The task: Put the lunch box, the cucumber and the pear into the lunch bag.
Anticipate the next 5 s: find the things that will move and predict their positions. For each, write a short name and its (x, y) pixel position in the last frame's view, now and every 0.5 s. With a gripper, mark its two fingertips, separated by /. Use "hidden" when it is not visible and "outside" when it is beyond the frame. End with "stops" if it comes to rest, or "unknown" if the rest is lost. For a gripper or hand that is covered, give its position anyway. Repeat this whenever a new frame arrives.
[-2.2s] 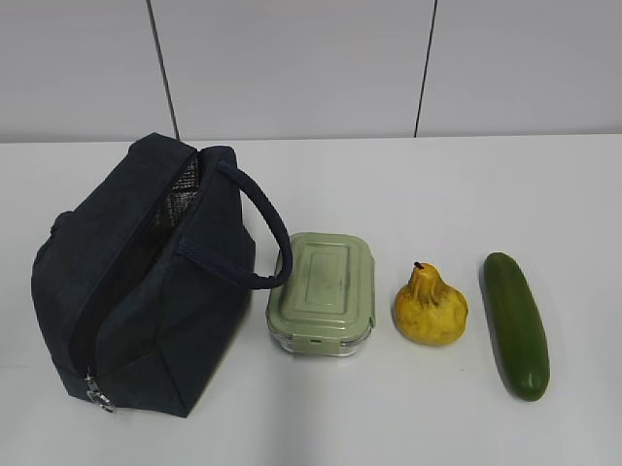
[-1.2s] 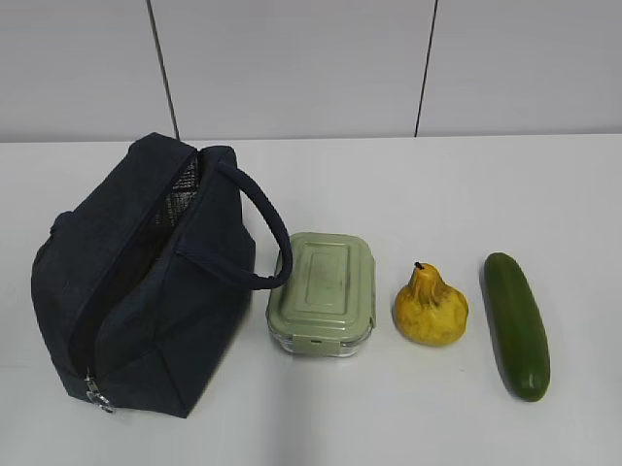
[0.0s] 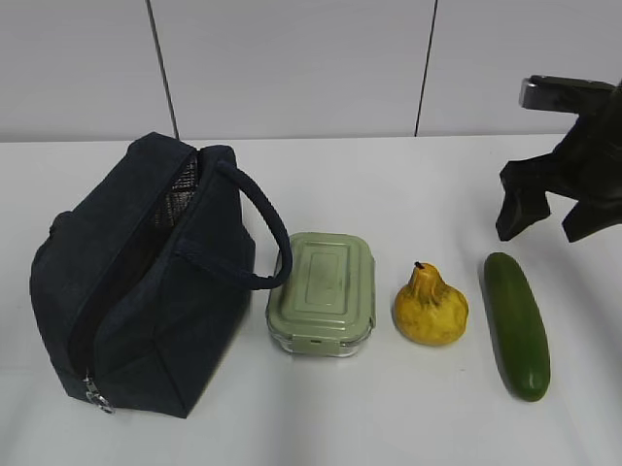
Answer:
green cucumber: (516, 325) (516, 325) (516, 325) (516, 325) (516, 326) (516, 327) (508, 304) (474, 208) (223, 127) (203, 173) (184, 218)
robot's left gripper: outside outside outside/(37, 239) (36, 235)/(63, 245) (65, 242)/(69, 243) (67, 241)/(67, 241) (67, 236)/(67, 236) (67, 235)/(67, 235) (70, 232)/(70, 232) stops
robot's right gripper: (506, 234)/(564, 234) (490, 232)/(545, 232) (488, 239)/(542, 240) (485, 235)/(537, 236) (484, 233)/(535, 233) (478, 271)/(527, 272) (484, 293)/(518, 294) (452, 176)/(483, 183) (218, 56)/(252, 79) (133, 93)/(172, 108) (134, 150)/(183, 158)

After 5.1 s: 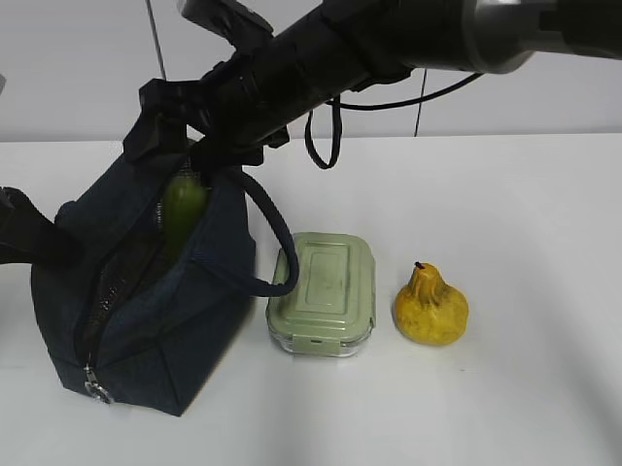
yellow pear: (431, 308) (431, 308) (431, 308) (431, 308) (431, 310) (381, 274) (265, 191) (171, 144) (166, 202) hidden hidden
robot's right gripper: (129, 154)/(185, 163) (237, 119)/(287, 122) (382, 191)/(430, 172) (410, 280)/(456, 257) (403, 297)/(447, 274) (422, 294)/(435, 286) (394, 185)/(408, 180) (164, 100)/(180, 97) (174, 206)/(189, 199) (189, 159)/(229, 146) (363, 220)/(398, 218)

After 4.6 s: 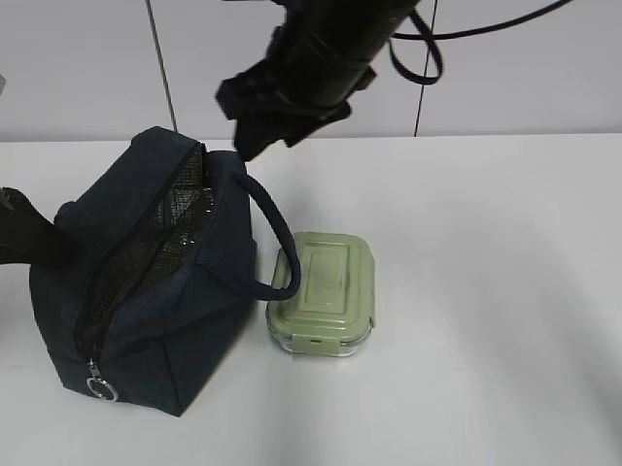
green-lidded lunch box: (321, 293) (321, 293) (321, 293) (321, 293) (321, 293) (317, 293) (313, 294) (367, 271) (354, 161) (194, 110) (188, 180)
robot's right gripper: (232, 151)/(270, 139) (371, 240)/(405, 241) (365, 253)/(397, 277) (350, 271)/(379, 300) (346, 270)/(373, 299) (331, 282)/(361, 306) (334, 283)/(353, 297) (380, 264)/(396, 280) (391, 157)/(405, 177) (227, 94)/(254, 116) (207, 175)/(238, 185)

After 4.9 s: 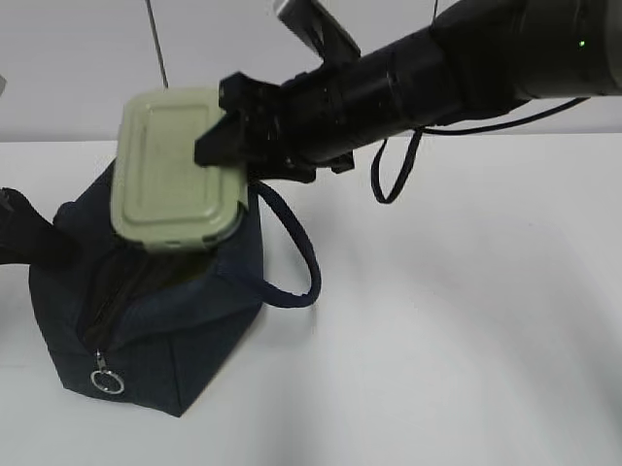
dark blue lunch bag: (155, 275) (171, 269) (166, 269) (163, 269) (161, 270) (162, 270) (176, 268) (246, 262) (289, 259) (291, 260) (293, 261)
green-lidded lunch box: (180, 170) (231, 233) (186, 230) (162, 259) (156, 260) (155, 259) (168, 257) (233, 259) (273, 260) stops
green cucumber: hidden (185, 296) hidden hidden (206, 270) (205, 268) (220, 260) (290, 263) (333, 264) stops
yellow pear: hidden hidden (214, 293) (210, 293) (213, 291) hidden hidden hidden (332, 288) (335, 288) (337, 289)
robot's left gripper: (68, 232)/(68, 232) (72, 226)/(73, 226) (73, 226)/(73, 226) (73, 226)/(73, 226) (72, 227)/(72, 227) (72, 228)/(72, 228) (78, 228)/(79, 228) (183, 206)/(183, 206) (206, 193)/(228, 198) (148, 111)/(179, 117) (108, 96)/(142, 105)
robot's right gripper: (195, 147)/(226, 161) (243, 219)/(275, 225) (200, 212)/(233, 221) (162, 207)/(208, 215) (212, 160)/(254, 155) (228, 206)/(264, 198) (282, 199)/(285, 199) (370, 206)/(372, 206) (358, 198)/(398, 188) (375, 132)/(423, 120) (389, 87)/(441, 75)

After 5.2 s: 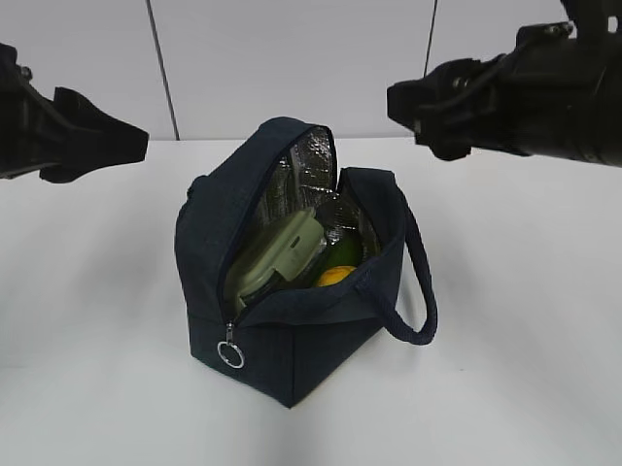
robot's right gripper: (389, 107)/(440, 92) (309, 348)/(344, 306) (246, 425)/(276, 385) (215, 405)/(247, 372) (222, 391)/(253, 361) (227, 387)/(243, 371) (225, 384)/(242, 368) (222, 378)/(238, 362) (223, 381)/(239, 365) (231, 374)/(231, 374) (230, 358)/(230, 358)

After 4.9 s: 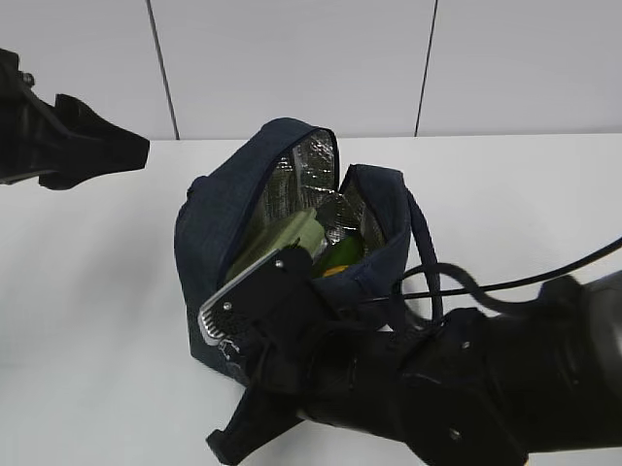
dark blue lunch bag: (296, 261) (290, 259) (288, 258) (288, 259) (288, 259) (285, 263) (283, 266) (281, 275) (280, 266) (303, 247) (328, 235)
robot's left gripper: (112, 108)/(144, 117) (111, 113)/(142, 124) (115, 132)/(138, 142) (179, 219)/(190, 229) (178, 240)/(187, 255) (180, 250)/(188, 266) (183, 254)/(188, 266) (185, 266)/(185, 266) (184, 269)/(184, 269) (183, 275)/(183, 275) (185, 258)/(188, 264)
robot's right gripper: (236, 377)/(236, 377) (213, 334)/(213, 334) (203, 318)/(203, 318) (204, 316)/(204, 316) (204, 315)/(204, 315) (199, 298)/(199, 298) (190, 283)/(190, 283) (207, 267)/(207, 267) (200, 200)/(200, 200) (296, 127)/(296, 127) (313, 127)/(313, 127)

